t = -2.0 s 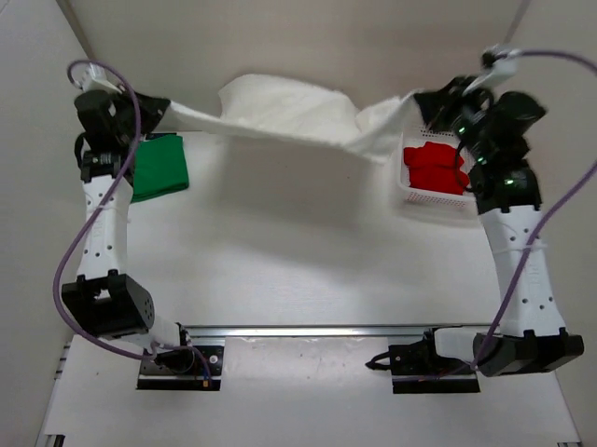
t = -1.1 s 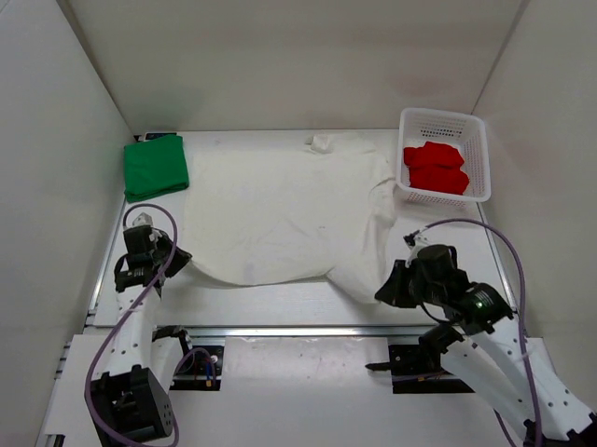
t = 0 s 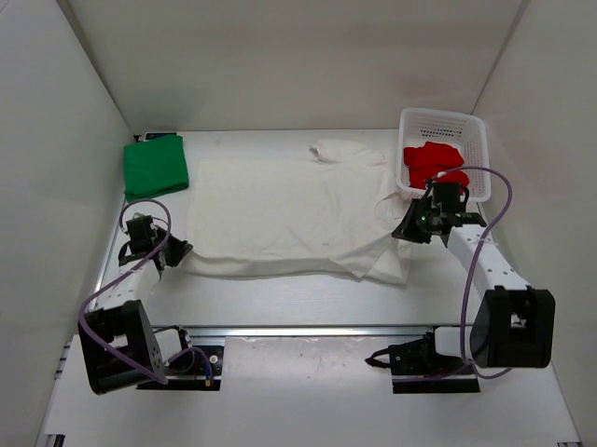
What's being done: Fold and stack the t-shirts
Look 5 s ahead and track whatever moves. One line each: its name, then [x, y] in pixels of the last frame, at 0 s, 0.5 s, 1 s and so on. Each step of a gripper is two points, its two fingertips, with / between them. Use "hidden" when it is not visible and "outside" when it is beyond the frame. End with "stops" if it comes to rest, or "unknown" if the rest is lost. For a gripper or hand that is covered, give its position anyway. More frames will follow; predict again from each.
robot's left gripper: [190, 246]/[190, 246] [188, 237]/[188, 237] [191, 231]/[191, 230] [183, 235]/[188, 228] [193, 264]/[196, 260] [187, 257]/[187, 257] [191, 255]/[191, 255] [192, 255]/[192, 255] [192, 254]/[192, 254] [185, 261]/[191, 250] [192, 262]/[194, 259]
robot's right gripper: [394, 234]/[396, 235] [387, 205]/[389, 205] [386, 205]/[388, 206] [382, 200]/[385, 201] [379, 257]/[384, 258] [390, 258]/[399, 263] [406, 248]/[416, 254] [414, 247]/[416, 248] [407, 241]/[417, 247] [388, 252]/[398, 257] [386, 253]/[394, 257]

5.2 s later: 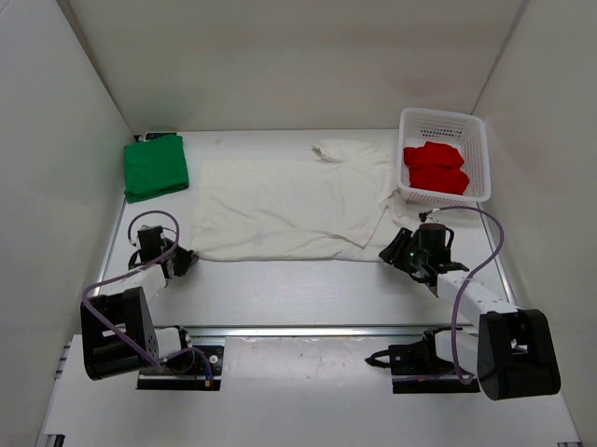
white t-shirt: [302, 206] [302, 206] [302, 206] [302, 206] [297, 206] [293, 208] [293, 210] [293, 210] [295, 224] [295, 229] [295, 232]
robot's left gripper: [195, 257]/[195, 257] [188, 259]/[190, 256] [193, 260]/[196, 255] [196, 255]/[196, 255] [184, 255]/[184, 255] [173, 253]/[173, 253] [168, 260]/[180, 247] [233, 234]/[243, 229] [220, 267]/[227, 260] [230, 251]/[239, 245] [237, 252]/[247, 246]
robot's right gripper: [381, 253]/[390, 257] [381, 253]/[391, 257] [377, 255]/[386, 259] [375, 253]/[385, 256] [378, 253]/[387, 257] [387, 257]/[388, 258] [388, 261]/[393, 263] [364, 254]/[367, 255] [369, 276]/[371, 277] [365, 265]/[371, 267] [355, 266]/[362, 268]

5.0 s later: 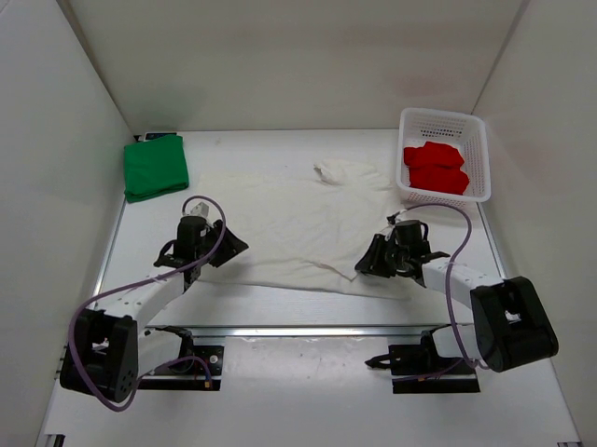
white t-shirt: [295, 232] [295, 232] [295, 232] [295, 233] [292, 240] [292, 240] [292, 240] [291, 241] stops
robot's left gripper: [237, 251]/[246, 245] [238, 255]/[247, 249] [241, 255]/[250, 250] [257, 260]/[265, 257] [239, 277]/[248, 271] [232, 207]/[238, 201] [231, 209]/[237, 204] [232, 207]/[239, 201] [237, 213]/[242, 207] [235, 210]/[240, 205] [231, 208]/[236, 202]
robot's right gripper: [356, 266]/[363, 269] [349, 243]/[351, 244] [332, 218]/[336, 219] [330, 269]/[332, 269] [327, 276]/[332, 276] [343, 156]/[347, 156] [334, 167]/[350, 166] [341, 167]/[343, 167] [323, 212]/[336, 209] [343, 202]/[353, 203] [337, 202]/[346, 204]

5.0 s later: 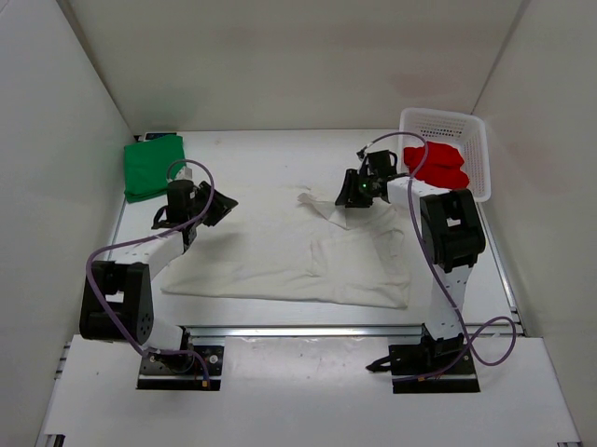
white t-shirt: [289, 245] [290, 243] [291, 241] [291, 241] [291, 241] [291, 241] [290, 244] [289, 250] [288, 255] [289, 260] [289, 262]
robot's left gripper: [231, 208]/[236, 202] [222, 201]/[228, 194] [191, 191]/[198, 183] [190, 180]/[199, 173] [189, 184]/[199, 179] [195, 183]/[198, 181] [196, 188]/[196, 188] [192, 170]/[192, 170] [182, 203]/[182, 203] [184, 215]/[184, 215] [179, 225]/[182, 222]
robot's right gripper: [337, 203]/[346, 204] [342, 196]/[344, 197] [361, 150]/[363, 151] [360, 164]/[362, 164] [359, 166]/[361, 166] [362, 163]/[364, 163] [370, 156]/[372, 157] [377, 190]/[379, 191] [388, 228]/[391, 229] [391, 266]/[393, 267] [387, 270]/[391, 273]

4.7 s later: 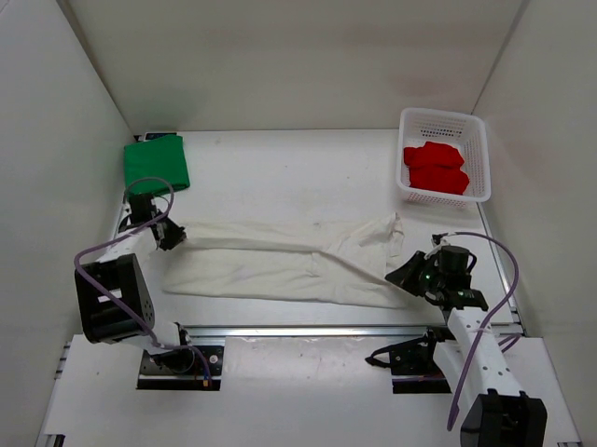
robot's left gripper: [182, 237]/[184, 235] [190, 210]/[193, 207] [259, 243]/[262, 242] [255, 256]/[258, 255] [255, 253]/[258, 252] [255, 250]/[258, 249] [255, 246]/[257, 245] [253, 246]/[255, 245] [264, 232]/[266, 231] [268, 233]/[270, 232] [262, 231]/[263, 230]
robot's right gripper: [387, 276]/[389, 277] [377, 258]/[382, 260] [347, 232]/[359, 234] [340, 233]/[347, 234] [341, 245]/[344, 245] [338, 253]/[340, 253] [324, 273]/[327, 273] [319, 281]/[326, 280] [386, 226]/[391, 230] stops

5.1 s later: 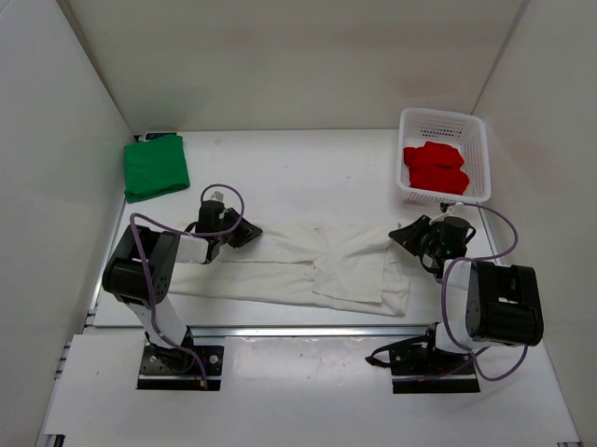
robot's left gripper: [259, 232]/[260, 230] [250, 230]/[251, 228] [285, 221]/[287, 220] [304, 260]/[307, 260] [308, 287]/[313, 287] [313, 285]/[319, 285] [322, 283]/[322, 283] [324, 278]/[325, 278] [313, 294]/[317, 293] [296, 259]/[303, 257] [272, 234]/[277, 229]
robot's right gripper: [391, 231]/[393, 233] [397, 232]/[399, 235] [396, 223]/[401, 226] [372, 288]/[380, 292] [375, 295]/[384, 299] [376, 297]/[385, 301] [381, 292]/[383, 293] [381, 278]/[384, 279] [373, 303]/[376, 304] [393, 266]/[396, 268] [397, 241]/[404, 246]

